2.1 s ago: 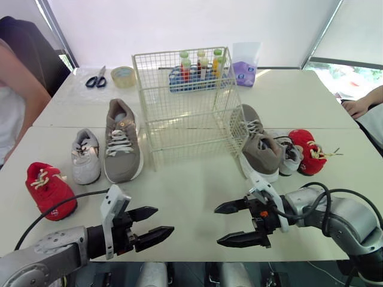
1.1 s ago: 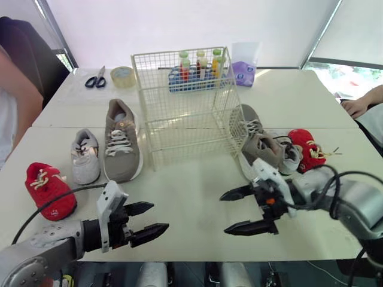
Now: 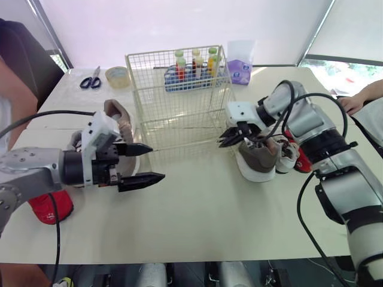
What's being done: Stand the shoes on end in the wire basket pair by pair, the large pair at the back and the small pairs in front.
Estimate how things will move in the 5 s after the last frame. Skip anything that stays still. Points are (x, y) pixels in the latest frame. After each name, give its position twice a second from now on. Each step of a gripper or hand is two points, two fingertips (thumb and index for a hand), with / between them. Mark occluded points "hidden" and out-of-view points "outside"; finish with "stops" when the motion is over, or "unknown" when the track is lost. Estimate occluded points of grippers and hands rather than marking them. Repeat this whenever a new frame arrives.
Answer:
white wire basket: (181, 105) (184, 106) (183, 114) (183, 116) (186, 117) (181, 117) (183, 117) (182, 116) (181, 115) stops
large grey sneaker: (253, 143) (253, 143) (252, 142) (252, 142) (254, 143) (249, 143) (251, 143) (252, 133) (266, 105) (303, 34) (240, 93)
small white shoe: (283, 152) (284, 152) (282, 151) (282, 151) (283, 152) (278, 151) (279, 151) (276, 148) (271, 144) (265, 139) (264, 139)
left gripper: (153, 149)/(166, 176) (153, 157)/(166, 181) (157, 161)/(168, 187) (157, 161)/(168, 188) (163, 135)/(175, 158) (180, 171)/(189, 198) (186, 185)/(196, 215) (183, 183)/(193, 212) (181, 177)/(191, 204) (163, 143)/(171, 163) (91, 77)/(93, 79)
right gripper: (218, 139)/(218, 146) (215, 142)/(214, 148) (210, 154)/(208, 160) (208, 138)/(208, 159) (280, 25)/(257, 50) (294, 139)/(268, 145) (275, 152)/(251, 155) (277, 142)/(258, 142) (294, 111)/(280, 111) (343, 28)/(335, 37) (294, 60)/(291, 73)

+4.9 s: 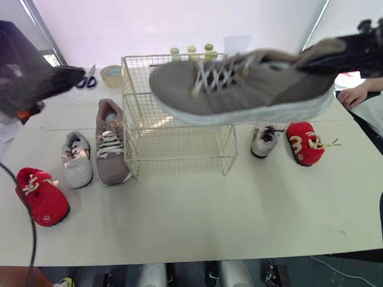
large grey sneaker: (247, 85) (219, 117) (216, 130) (218, 114) (215, 50) (223, 31) (235, 38) (232, 41) (222, 46) (212, 51) (212, 54)
left gripper: (84, 71)/(86, 74) (118, 101)/(123, 106) (144, 125)/(152, 142) (148, 121)/(155, 127) (155, 84)/(159, 83) (176, 69)/(181, 66) (186, 80)/(190, 78) (180, 89)/(186, 90) (162, 102)/(172, 111) (143, 116)/(157, 132) (140, 122)/(155, 140)
right gripper: (300, 55)/(296, 68) (274, 76)/(276, 92) (274, 88)/(278, 105) (293, 69)/(294, 89) (311, 23)/(301, 42) (263, 45)/(251, 46) (254, 45)/(248, 39) (246, 43)/(238, 39) (236, 42)/(224, 47) (227, 40)/(209, 54) (229, 38)/(211, 56)
human hand on the right: (350, 109)/(340, 102) (350, 109)/(341, 102) (351, 109)/(342, 102) (351, 113)/(342, 104) (355, 120)/(344, 109) (354, 118)/(344, 110) (353, 116)/(343, 108) (351, 115)/(342, 108) (353, 118)/(343, 109) (355, 121)/(344, 111) (356, 122)/(346, 112)

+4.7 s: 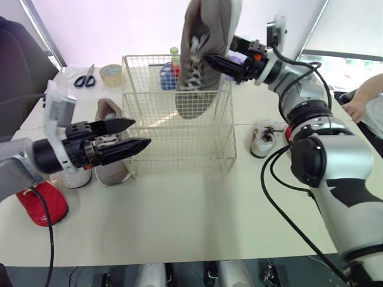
white wire basket: (178, 115) (180, 114) (182, 114) (181, 114) (181, 114) (184, 114) (186, 113) stops
large grey sneaker: (208, 53) (215, 54) (213, 62) (209, 70) (208, 71) (212, 71) (214, 71) stops
large grey sneaker: (112, 143) (112, 143) (113, 143) (113, 143) (113, 143) (115, 141) (117, 141) (109, 125) (118, 70) (150, 17) (163, 42)
small white shoe: (76, 160) (76, 160) (77, 159) (77, 159) (77, 159) (79, 158) stops
left gripper: (136, 121)/(151, 140) (142, 122)/(157, 140) (147, 122)/(162, 139) (150, 121)/(165, 138) (102, 86)/(123, 97) (95, 117)/(103, 116) (111, 135)/(115, 131) (102, 124)/(106, 119) (102, 70)/(111, 65) (125, 7)/(141, 5) (135, 20)/(157, 28)
right gripper: (223, 39)/(203, 57) (234, 37)/(216, 56) (231, 41)/(219, 68) (244, 36)/(233, 66) (287, 6)/(271, 18) (223, 113)/(229, 146) (202, 142)/(211, 182) (209, 131)/(213, 169) (234, 101)/(233, 135) (265, 68)/(258, 99) (263, 69)/(255, 98)
human hand on the right: (355, 122)/(344, 112) (357, 122)/(347, 113) (358, 112)/(347, 105) outside (344, 103)/(332, 93) (351, 104)/(337, 95) (354, 107)/(340, 98) outside outside outside outside

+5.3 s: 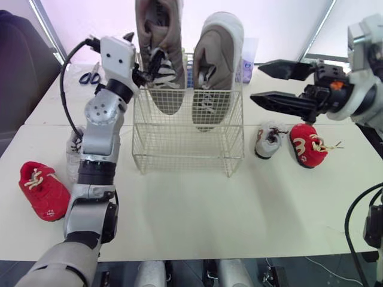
large grey sneaker: (162, 52) (169, 65) (172, 66) (175, 68) (173, 69) (173, 69) (174, 69) (172, 68) stops
small white shoe: (269, 140) (269, 140) (267, 139) (270, 141) (270, 139) (275, 136) (279, 133) (268, 103) (248, 120) (227, 142) (216, 131)
left gripper: (134, 32)/(162, 51) (116, 39)/(150, 57) (95, 58)/(125, 66) (162, 147)/(180, 170) (181, 162)/(196, 189) (178, 159)/(194, 185) (175, 156)/(192, 181) (137, 113)/(146, 121) (142, 116)/(150, 120) (170, 134)/(181, 142) (175, 133)/(184, 135)
right gripper: (258, 68)/(250, 96) (252, 70)/(244, 98) (258, 75)/(248, 97) (292, 116)/(270, 115) (298, 148)/(274, 142) (292, 136)/(272, 134) (285, 123)/(269, 126) (282, 93)/(266, 119) (276, 94)/(269, 136) (252, 113)/(255, 154) (233, 104)/(243, 148)

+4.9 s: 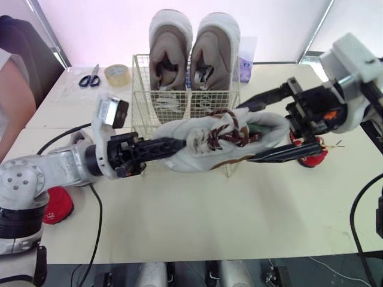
white wire basket: (186, 114) (188, 114) (188, 114) (186, 114) (186, 114) (186, 114) (186, 114) (187, 114) (191, 113) (193, 113) (194, 113)
large grey sneaker: (214, 71) (215, 72) (215, 72) (214, 72) (213, 71) (214, 71) (215, 71) (216, 71) (220, 70) (222, 70) (223, 71)
large grey sneaker: (170, 68) (171, 68) (171, 68) (170, 68) (169, 67) (169, 67) (170, 67) (171, 67) (176, 65) (179, 65) (180, 66)
small white shoe: (220, 141) (199, 88) (191, 64) (198, 65) (218, 77) (223, 102) (217, 114) (217, 115) (221, 115) stops
small white shoe: (81, 158) (82, 158) (82, 158) (81, 158) (80, 159) (80, 159) (80, 158) (81, 158) (83, 155) (96, 135) (115, 105)
left gripper: (177, 141)/(187, 143) (164, 102)/(171, 101) (162, 84)/(167, 83) (169, 94)/(176, 92) (155, 115)/(166, 123) (144, 131)/(157, 145) (140, 135)/(153, 149) (78, 125)/(99, 133) (61, 136)/(74, 135) (89, 141)/(91, 127) (112, 129)/(109, 100)
right gripper: (236, 108)/(247, 160) (222, 85)/(230, 100) (216, 66)/(220, 56) (223, 54)/(223, 44) (230, 63)/(230, 66) (227, 81)/(225, 97) (239, 87)/(236, 108) (227, 107)/(237, 140) (202, 146)/(218, 186) (203, 153)/(215, 191) (217, 138)/(226, 170)

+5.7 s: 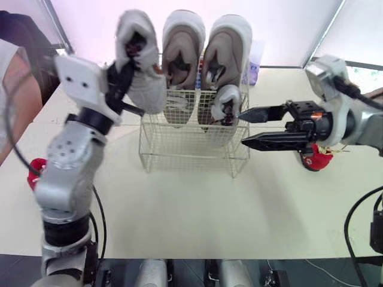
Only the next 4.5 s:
large grey sneaker: (181, 68) (181, 68) (180, 68) (181, 68) (182, 68) (181, 68) (177, 70) (177, 70) (175, 70) (173, 69)
small white shoe: (141, 63) (155, 82) (168, 101) (173, 113) (173, 115) (172, 116) (170, 116) stops
small red shoe: (314, 148) (314, 148) (314, 148) (314, 149) (315, 149) (314, 148) (312, 147) (312, 146) (311, 144) (314, 138)
left gripper: (144, 113)/(134, 61) (145, 107)/(149, 83) (145, 102)/(164, 105) (142, 106)/(166, 117) (134, 111)/(160, 124) (154, 135)/(175, 155) (189, 170)/(204, 201) (196, 178)/(210, 210) (192, 178)/(207, 208) (184, 174)/(199, 202)
right gripper: (236, 117)/(241, 142) (240, 122)/(242, 145) (244, 128)/(242, 149) (245, 132)/(241, 151) (256, 121)/(251, 136) (291, 127)/(278, 135) (336, 152)/(310, 152) (329, 156)/(304, 153) (317, 149)/(300, 147) (323, 146)/(305, 143)
human hand on the right: (354, 110)/(344, 103) (354, 110)/(344, 103) (353, 110)/(344, 103) (353, 110)/(343, 103) (355, 109)/(344, 103) (355, 109)/(345, 103) (353, 109)/(343, 103) (350, 107)/(341, 102) (347, 105)/(339, 100) (347, 105)/(338, 99)

